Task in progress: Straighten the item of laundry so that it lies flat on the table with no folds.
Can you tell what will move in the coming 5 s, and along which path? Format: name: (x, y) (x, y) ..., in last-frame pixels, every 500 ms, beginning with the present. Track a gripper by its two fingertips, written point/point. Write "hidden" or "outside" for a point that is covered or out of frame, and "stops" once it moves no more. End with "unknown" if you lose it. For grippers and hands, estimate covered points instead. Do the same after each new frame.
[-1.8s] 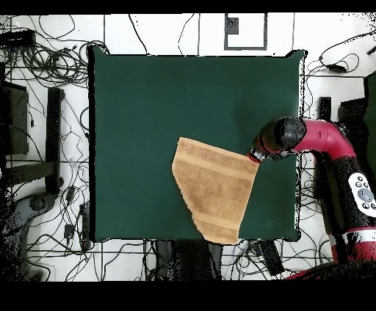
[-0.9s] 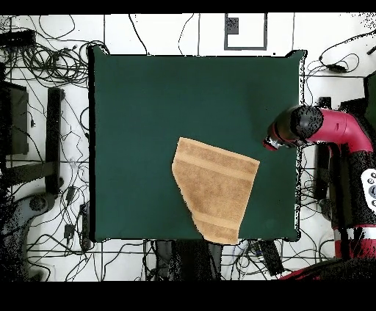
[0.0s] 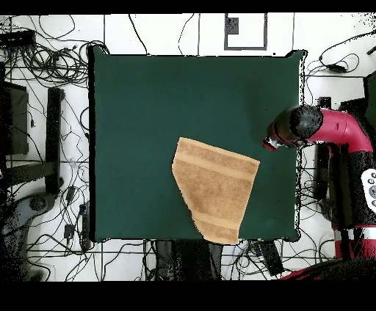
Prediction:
gripper: (266, 144)/(272, 136) (266, 147)/(272, 139) (266, 153)/(272, 144) (261, 159)/(267, 149) (260, 162)/(266, 153) (260, 165)/(266, 156) (257, 168)/(263, 159) (251, 167)/(257, 158) (246, 166)/(252, 157) stops

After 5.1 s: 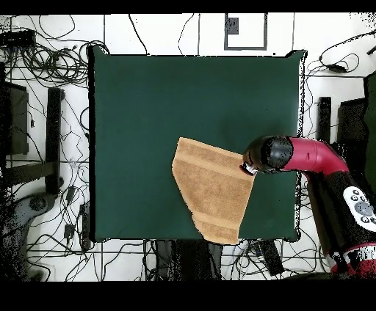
gripper: (245, 167)/(251, 158) (244, 166)/(250, 157) (243, 161)/(249, 152) (245, 158)/(251, 149) (247, 156)/(253, 147) (244, 160)/(250, 151) (245, 160)/(251, 152) (246, 167)/(252, 158) (248, 173)/(254, 164) stops

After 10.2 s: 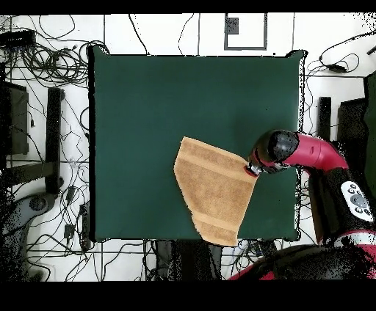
tan towel: (216, 190) (216, 190) (216, 189) (220, 187) (224, 184) (227, 182) (228, 179) (231, 176) (232, 174) stops
gripper: (251, 169)/(251, 169) (251, 168)/(251, 168) (251, 168)/(251, 168) (255, 166)/(255, 166) (261, 163)/(261, 162) (264, 160)/(264, 160) (265, 154)/(265, 154) (269, 148)/(269, 148) (270, 147)/(270, 147) (269, 144)/(269, 144) (268, 143)/(268, 143)

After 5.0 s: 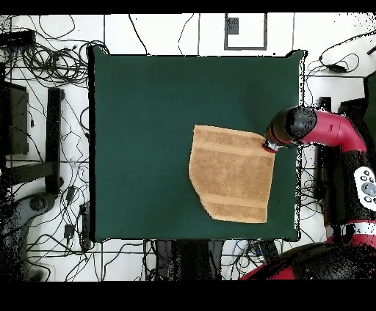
tan towel: (233, 173) (233, 173) (233, 173) (233, 173) (233, 171) (233, 170) (234, 169) (234, 167) (235, 163) (236, 160) (236, 158)
gripper: (268, 143)/(268, 143) (268, 143)/(268, 143) (268, 143)/(268, 143) (268, 143)/(268, 143) (268, 141)/(268, 141) (268, 139)/(268, 139) (268, 138)/(268, 138) (267, 132)/(267, 132) (265, 125)/(265, 125) (265, 121)/(265, 121) (263, 118)/(263, 118)

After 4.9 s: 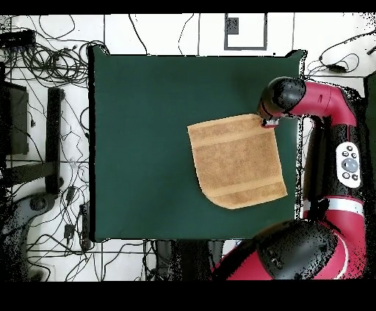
tan towel: (236, 159) (236, 155) (238, 146) (239, 141) stops
gripper: (264, 120)/(264, 120) (262, 115)/(262, 115) (264, 105)/(264, 105) (259, 97)/(259, 97) (259, 102)/(257, 91) (256, 103)/(255, 91) (253, 115)/(252, 103) (255, 130)/(257, 118) (254, 141)/(259, 131) (249, 154)/(255, 144) (241, 171)/(247, 162)

